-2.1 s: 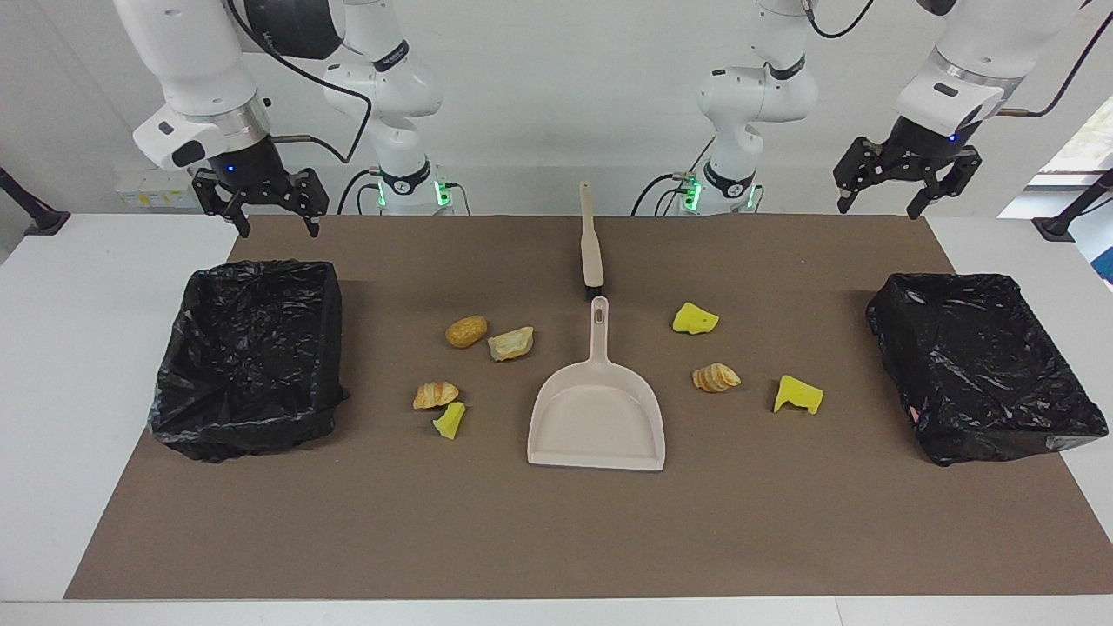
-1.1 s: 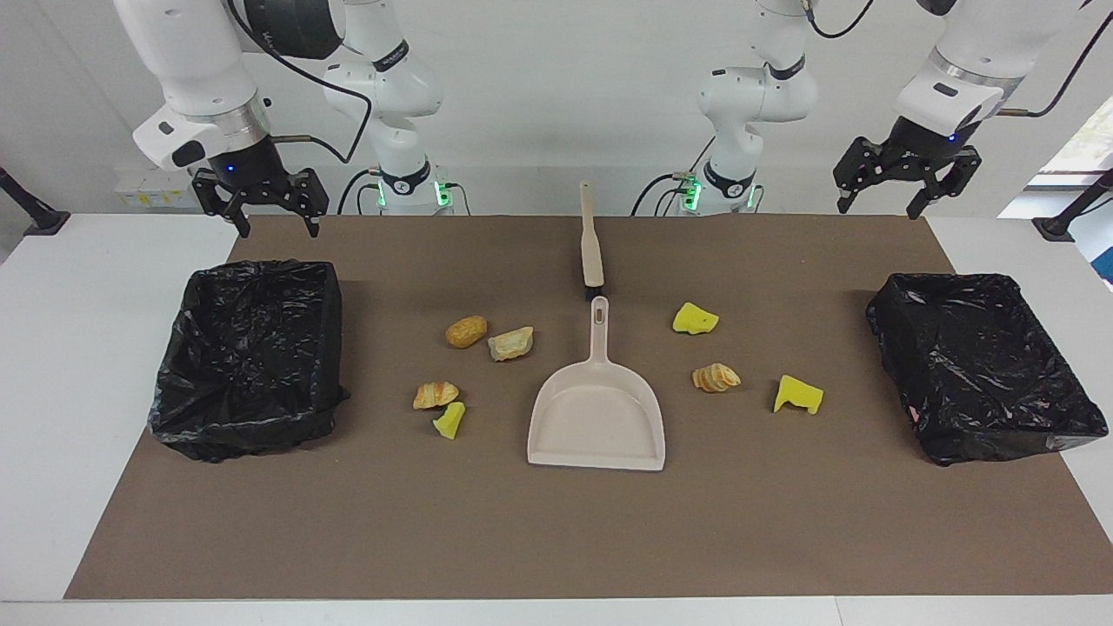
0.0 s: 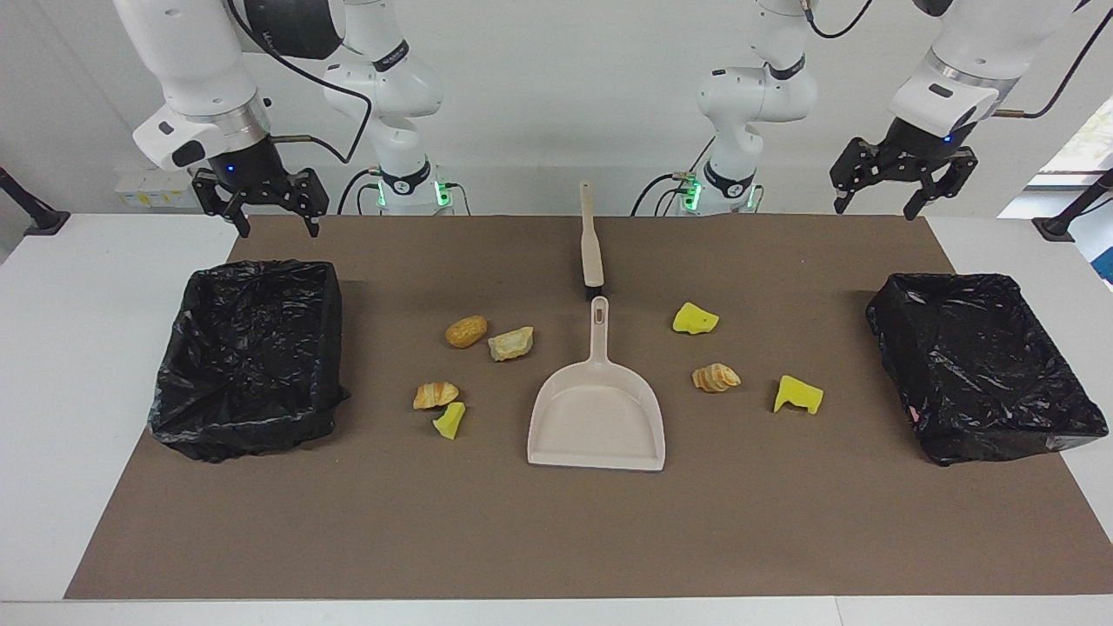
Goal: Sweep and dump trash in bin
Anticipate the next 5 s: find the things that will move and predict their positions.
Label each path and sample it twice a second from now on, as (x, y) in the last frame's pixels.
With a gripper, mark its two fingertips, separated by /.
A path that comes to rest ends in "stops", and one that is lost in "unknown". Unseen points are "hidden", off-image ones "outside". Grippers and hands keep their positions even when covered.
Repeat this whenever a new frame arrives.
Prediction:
beige hand brush: (591, 243) (591, 243) (591, 243) (591, 243) (591, 243) (591, 243) (591, 243) (591, 243) (589, 249) (626, 265) (685, 296)
robot's left gripper: (844, 209)/(908, 214) (842, 209)/(906, 214) (836, 209)/(900, 215) (748, 210)/(807, 217) (652, 219)/(701, 225) (597, 216)/(639, 222) (572, 214)/(612, 220) (567, 213)/(604, 218) (583, 217)/(594, 218) (618, 228)/(630, 228) (666, 256)/(678, 254)
robot's right gripper: (248, 233)/(312, 233) (248, 233)/(312, 233) (248, 233)/(312, 233) (248, 233)/(312, 233) (248, 233)/(312, 233) (248, 233)/(312, 233) (248, 233)/(312, 233) (262, 239)/(323, 237) (316, 279)/(375, 274) (327, 291)/(387, 285) (372, 304)/(429, 301)

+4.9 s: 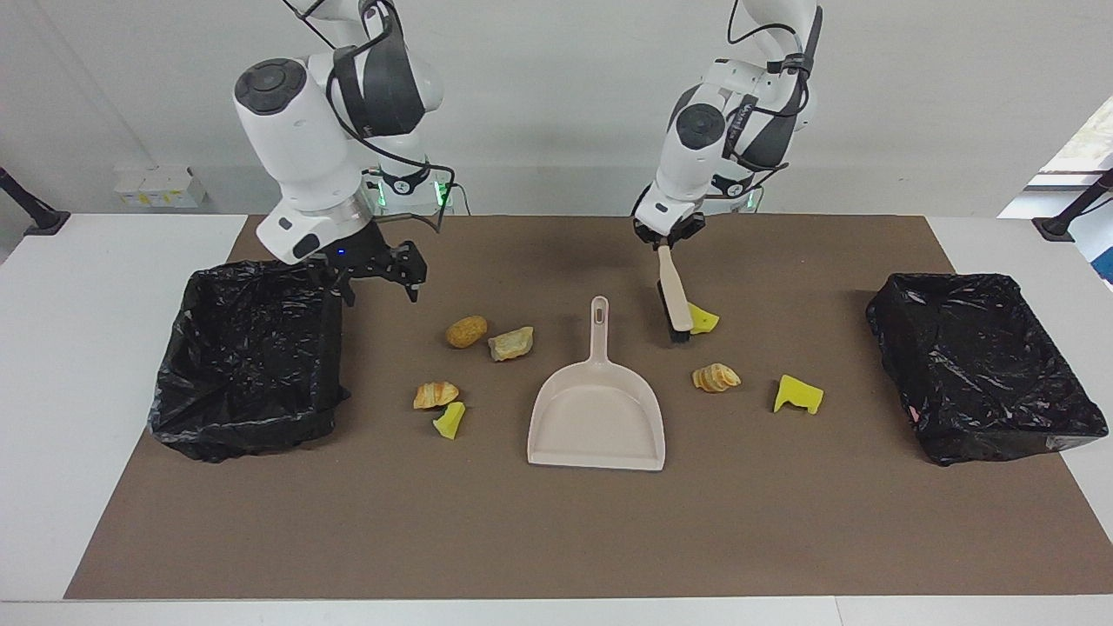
beige hand brush: (671, 289) (738, 325) (790, 347) (843, 356) (866, 364) (849, 365) (832, 361) (814, 347) (795, 341) (745, 337) (696, 333)
beige dustpan: (596, 403) (596, 403) (596, 403) (596, 403) (595, 403) (596, 400) (593, 379) (591, 363) (595, 363) (602, 363) (605, 362)
yellow sponge chunk: (697, 318) (746, 349) (771, 370) (777, 371) (777, 370) (777, 370) (777, 370) (775, 370) (766, 370) (717, 370) (666, 369)
notched yellow sponge piece: (798, 395) (799, 396) (801, 401) (805, 402) (805, 402) (805, 402) (803, 400) (792, 396) (778, 395) (728, 395) (677, 393)
ridged croissant piece: (715, 377) (715, 377) (715, 377) (715, 377) (715, 377) (715, 377) (715, 377) (715, 377) (714, 377) (695, 379) (642, 381)
robot's left gripper: (654, 249)/(666, 247) (722, 290)/(734, 289) (767, 311)/(779, 310) (812, 313)/(825, 312) (843, 327)/(855, 325) (824, 328)/(837, 326) (811, 322)/(824, 321) (795, 311)/(808, 310) (773, 304)/(786, 303) (723, 301)/(735, 300) (681, 295)/(693, 296)
robot's right gripper: (351, 302)/(409, 297) (465, 307)/(519, 307) (552, 308)/(601, 310) (568, 324)/(609, 326) (574, 328)/(599, 329) (577, 328)/(593, 327) (541, 305)/(556, 300) (519, 317)/(528, 306) (522, 334)/(527, 321) (530, 342)/(532, 329) (534, 342)/(536, 329)

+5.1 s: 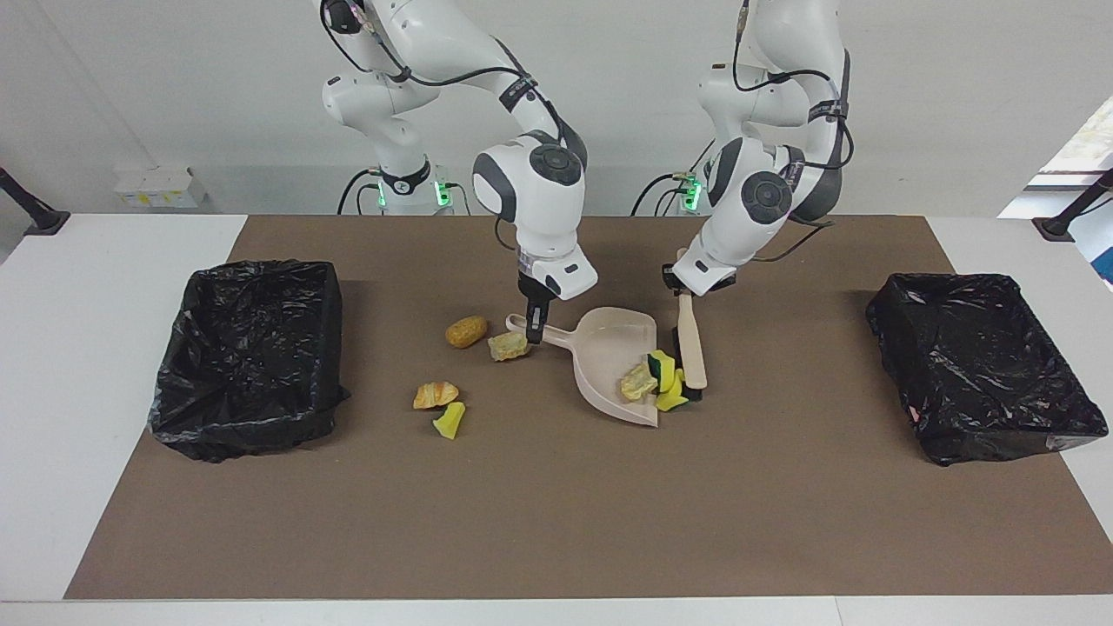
beige hand brush: (690, 332) (646, 325) (643, 318) (657, 311) (649, 289) (639, 266) (620, 248) (606, 240) stops
beige dustpan: (605, 362) (605, 362) (611, 361) (610, 360) (592, 361) (547, 362) (437, 367) (290, 356) (221, 321) (197, 311) (200, 301)
yellow sponge chunk: (661, 369) (623, 351) (619, 348) (631, 353) (618, 352) (573, 351) (464, 355) (320, 346) (259, 318) (259, 322) (278, 336)
notched yellow sponge piece: (671, 393) (618, 372) (620, 370) (638, 372) (623, 373) (574, 376) (457, 384) (309, 373) (259, 346) (275, 350) (280, 351)
ridged croissant piece: (637, 381) (597, 365) (596, 367) (606, 369) (590, 370) (541, 372) (425, 375) (279, 361) (222, 333) (246, 353) (266, 376)
robot's left gripper: (678, 294)/(690, 295) (644, 284)/(656, 286) (627, 277)/(639, 278) (643, 274)/(655, 272) (629, 249)/(641, 247) (620, 227)/(632, 224) (604, 212)/(615, 210) (591, 207)/(602, 206) (595, 217)/(607, 216) (593, 226)/(629, 225) (635, 229)/(681, 232)
robot's right gripper: (534, 342)/(536, 329) (533, 344)/(535, 331) (534, 354)/(536, 341) (536, 353)/(538, 340) (521, 355)/(523, 341) (461, 351)/(465, 336) (346, 342)/(355, 326) (184, 326)/(196, 310) (111, 284)/(121, 269) (94, 265)/(105, 250) (94, 250)/(105, 235)

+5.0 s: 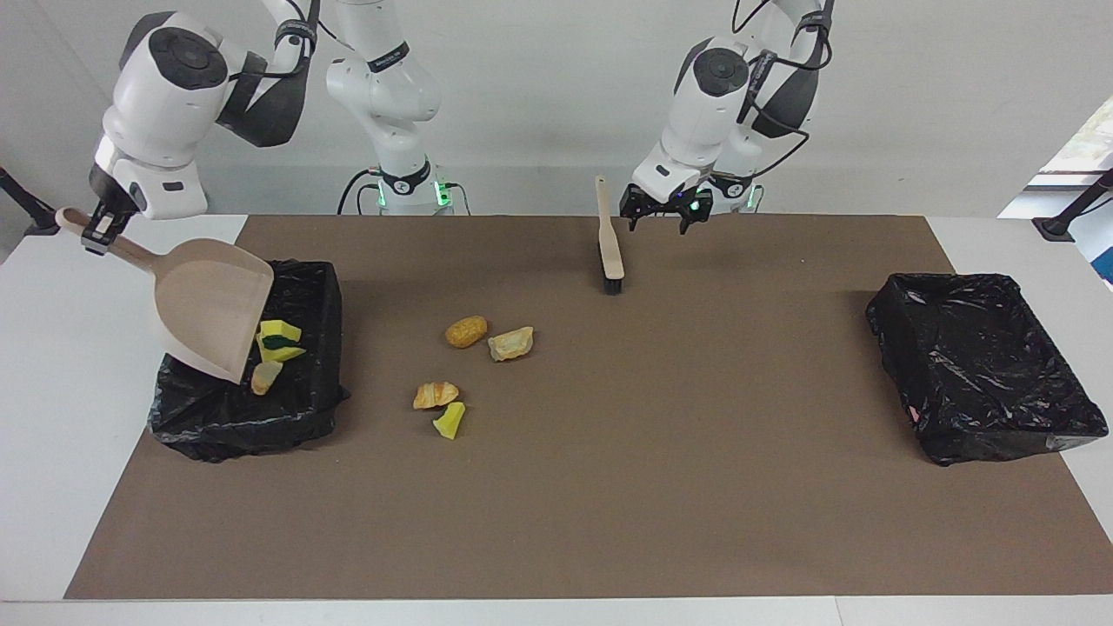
beige dustpan: (198, 301) (240, 311) (339, 339) (420, 379) (541, 392) (614, 400) (629, 404) stops
robot's left gripper: (631, 229)/(678, 232) (694, 233)/(749, 236) (765, 210)/(827, 216) (782, 219)/(846, 226) (798, 225)/(862, 231) (810, 226)/(874, 232) (812, 226)/(876, 232) (812, 226)/(876, 232) (803, 251)/(867, 258) (719, 299)/(778, 310) (638, 326)/(690, 335)
robot's right gripper: (94, 251)/(104, 235) (141, 263)/(148, 248) (240, 281)/(254, 269) (360, 296)/(378, 288) (511, 315)/(528, 312) (593, 321)/(610, 319) (606, 333)/(631, 333) (591, 299)/(642, 298) (577, 231)/(624, 230) (576, 204)/(619, 203) (582, 213)/(621, 211)

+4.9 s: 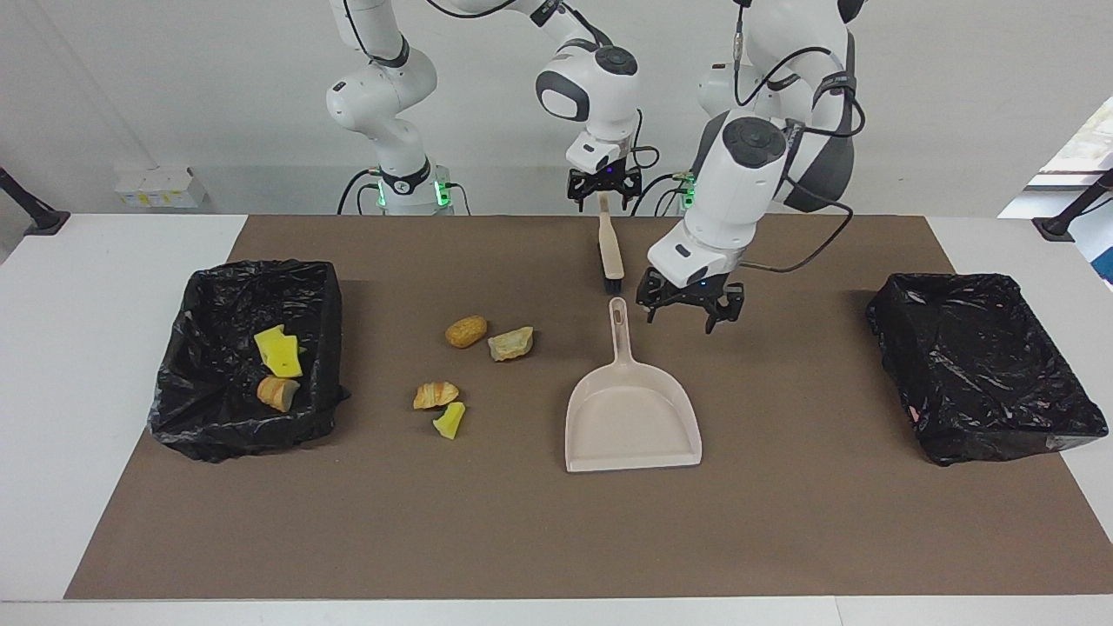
beige hand brush: (609, 240) (609, 240) (607, 240) (601, 241) (560, 253) (504, 284) (441, 329) (405, 366) (425, 381) (493, 363) (551, 331)
beige dustpan: (630, 405) (630, 405) (630, 405) (631, 405) (631, 407) (637, 404) (637, 395) (642, 378) (641, 358) (634, 339) (635, 334)
pale bread chunk: (511, 343) (511, 343) (511, 343) (511, 343) (511, 343) (511, 343) (511, 343) (511, 343) (511, 343) (519, 337) (541, 321)
small croissant piece: (435, 395) (435, 395) (435, 395) (435, 395) (435, 395) (435, 395) (435, 395) (435, 395) (452, 389) (516, 370) (574, 342)
small yellow sponge wedge: (449, 419) (449, 419) (449, 419) (449, 419) (449, 419) (449, 419) (449, 419) (449, 419) (462, 412) (526, 394) (589, 365)
robot's left gripper: (649, 322)/(702, 331) (618, 333)/(666, 341) (611, 339)/(659, 347) (606, 346)/(646, 352) (631, 350)/(647, 353) (662, 345)/(678, 351) (678, 346)/(691, 356) (699, 345)/(706, 359) (697, 329)/(703, 342) (685, 315)/(689, 327) (686, 311)/(690, 323)
robot's right gripper: (583, 211)/(622, 209) (586, 214)/(615, 213) (591, 214)/(609, 213) (593, 213)/(604, 213) (561, 218)/(572, 220) (505, 238)/(518, 239) (433, 283)/(446, 284) (387, 321)/(400, 321) (405, 339)/(418, 338) (475, 326)/(487, 324) (546, 290)/(558, 285)

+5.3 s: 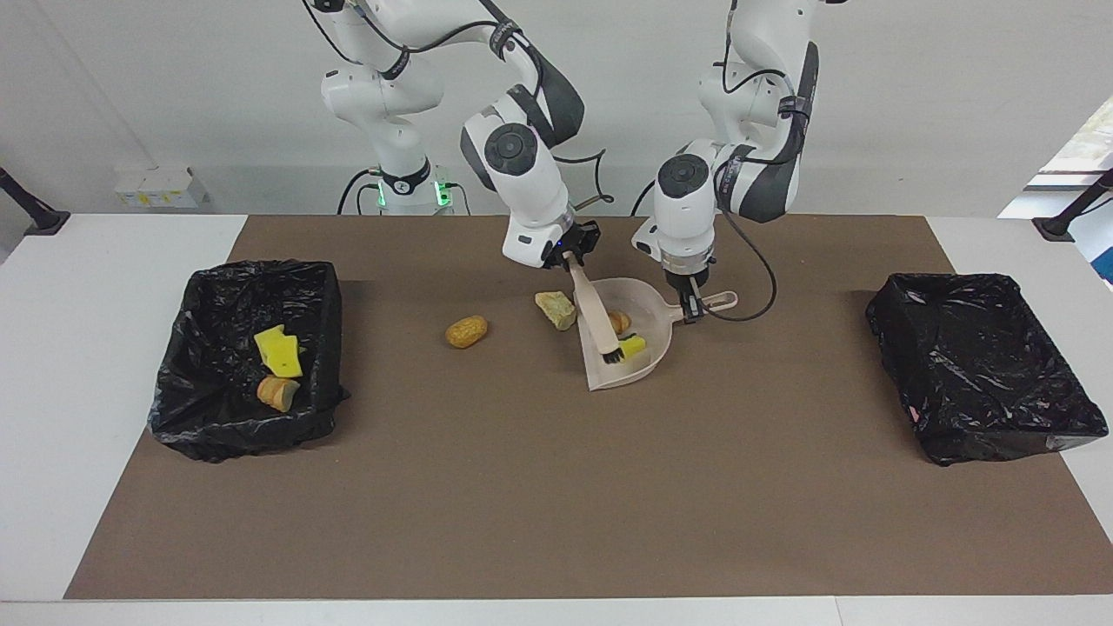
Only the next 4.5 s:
beige hand brush: (591, 309) (500, 306) (449, 308) (479, 304) (555, 306) (602, 308) (577, 296) (554, 278) (552, 269) (581, 270)
beige dustpan: (637, 330) (635, 329) (636, 326) (637, 323) (637, 323) (637, 323) (637, 324) (650, 331) (746, 336) (863, 332)
small brown potato: (466, 330) (466, 330) (468, 330) (502, 325) (575, 318) (626, 317) (610, 316) (618, 321) (708, 326) (820, 323)
pale bread chunk: (556, 309) (556, 309) (556, 309) (558, 309) (590, 305) (632, 299) (621, 296) (634, 301) (725, 307) (835, 303)
small croissant piece: (614, 323) (612, 324) (614, 321) (616, 318) (630, 322) (651, 327) (649, 327) (661, 333) (756, 341) (873, 336)
small yellow sponge wedge: (631, 346) (631, 346) (632, 342) (633, 339) (635, 344) (630, 349) (614, 345) (626, 351) (724, 359) (848, 356)
robot's left gripper: (686, 310)/(690, 323) (687, 310)/(691, 323) (689, 307)/(692, 320) (690, 305)/(693, 318) (690, 305)/(693, 318) (690, 306)/(694, 318) (691, 306)/(695, 318) (700, 311)/(704, 324) (804, 323)/(810, 337) (938, 306)/(949, 320)
robot's right gripper: (566, 268)/(578, 263) (487, 259)/(500, 258) (438, 258)/(450, 260) (486, 264)/(497, 266) (550, 267)/(561, 267) (613, 271)/(624, 270) (567, 253)/(579, 253) (548, 234)/(560, 234) (541, 220)/(554, 221) (574, 231)/(586, 232)

